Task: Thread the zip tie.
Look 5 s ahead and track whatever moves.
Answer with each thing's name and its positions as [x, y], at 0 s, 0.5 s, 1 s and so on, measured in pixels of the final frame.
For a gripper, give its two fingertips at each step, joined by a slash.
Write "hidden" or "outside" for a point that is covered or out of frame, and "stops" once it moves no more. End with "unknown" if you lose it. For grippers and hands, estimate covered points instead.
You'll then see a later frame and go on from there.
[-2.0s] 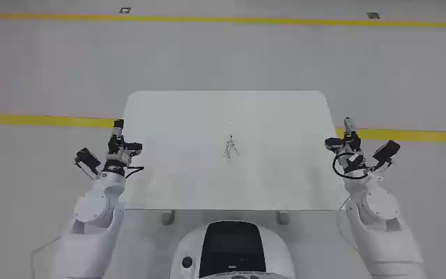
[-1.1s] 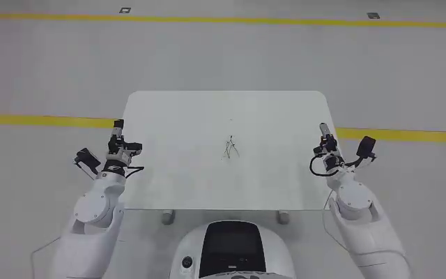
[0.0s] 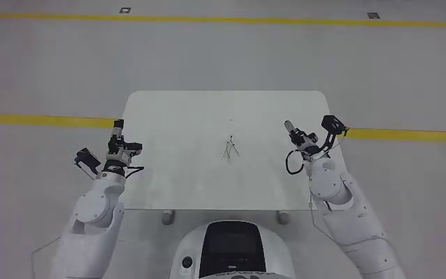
robot's right gripper: [285, 121]/[308, 137] [271, 124]/[299, 137] [254, 123]/[287, 126] [236, 131]/[270, 128] [231, 133]/[265, 126] [220, 142]/[253, 134] [216, 142]/[250, 134] [214, 138]/[247, 135] [210, 144]/[243, 138] [207, 147]/[240, 141] [207, 149]/[239, 144]

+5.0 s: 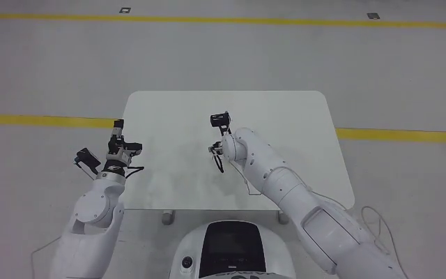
robot's right gripper: [207, 149]/[239, 144] [206, 149]/[238, 145] [212, 145]/[236, 143] [227, 146]/[227, 146] [228, 150]/[229, 150] [226, 154]/[226, 154] [224, 158]/[224, 157] [221, 157]/[228, 156] [218, 156]/[230, 154] stops

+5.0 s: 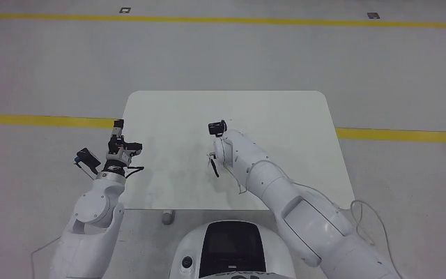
curved black zip tie: hidden hidden hidden hidden hidden hidden [216, 127] [213, 114] stops
robot's right gripper: [218, 156]/[228, 154] [219, 157]/[228, 156] [223, 157]/[224, 157] [223, 157]/[224, 157] [222, 154]/[223, 154] [222, 149]/[223, 149] [222, 149]/[222, 149] [224, 153]/[224, 153] [221, 152]/[221, 152] [215, 149]/[216, 149] [216, 147]/[217, 147]

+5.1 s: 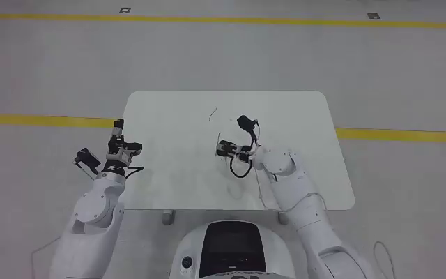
black zip tie: [217, 145] [226, 139] [226, 139] [223, 141] [219, 143] [213, 146] stops
robot's left gripper: [135, 145]/[118, 121] [135, 145]/[118, 121] [135, 145]/[118, 121] [158, 146]/[159, 129] [168, 152]/[177, 139] [183, 168]/[193, 159] [181, 168]/[192, 158] [181, 168]/[192, 158] [181, 168]/[192, 158] [191, 170]/[203, 161] [194, 167]/[203, 157]
robot's right gripper: [216, 146]/[216, 146] [225, 139]/[225, 139] [225, 139]/[225, 139] [222, 141]/[222, 141] [214, 145]/[214, 145] [211, 146]/[211, 146] stops

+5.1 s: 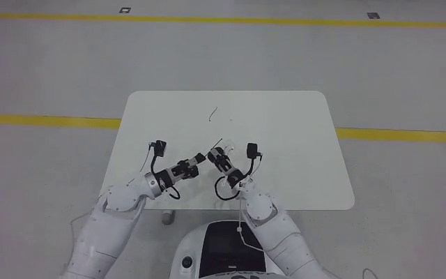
black zip tie: [213, 148] [213, 149] [212, 151] [211, 152] [212, 152] [210, 152] [208, 152] [206, 153] [202, 154] [199, 160] [198, 164]
robot's left gripper: [195, 167]/[202, 156] [196, 166]/[200, 154] [198, 165]/[202, 153] [199, 164]/[202, 153] [203, 162]/[205, 156] [203, 161]/[205, 158] [203, 159]/[204, 159] [198, 158]/[198, 158] [197, 160]/[197, 160] [189, 169]/[189, 169] [189, 170]/[189, 170]
robot's right gripper: [211, 148]/[211, 148] [212, 149]/[212, 149] [210, 151]/[210, 151] [209, 152]/[210, 153] [210, 153]/[210, 153] [209, 152]/[209, 153] [209, 152]/[209, 153] [217, 146]/[220, 158] [219, 148]/[223, 162] stops

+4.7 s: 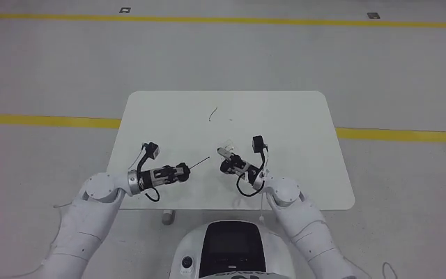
black zip tie: [198, 164] [198, 164] [198, 164] [197, 166] [197, 176] [199, 179] stops
robot's left gripper: [189, 170]/[189, 170] [189, 170]/[189, 170] [189, 170]/[189, 170] [189, 170]/[189, 170] [186, 180]/[186, 180] [190, 185]/[190, 184] stops
robot's right gripper: [219, 148]/[223, 164] [219, 148]/[223, 164] [211, 151]/[217, 166] [208, 149]/[212, 167] [217, 153]/[216, 175] [216, 155]/[215, 178] [217, 154]/[215, 178] [213, 163]/[212, 174] [210, 169]/[210, 174] [209, 174]/[209, 178] [210, 175]/[210, 176]

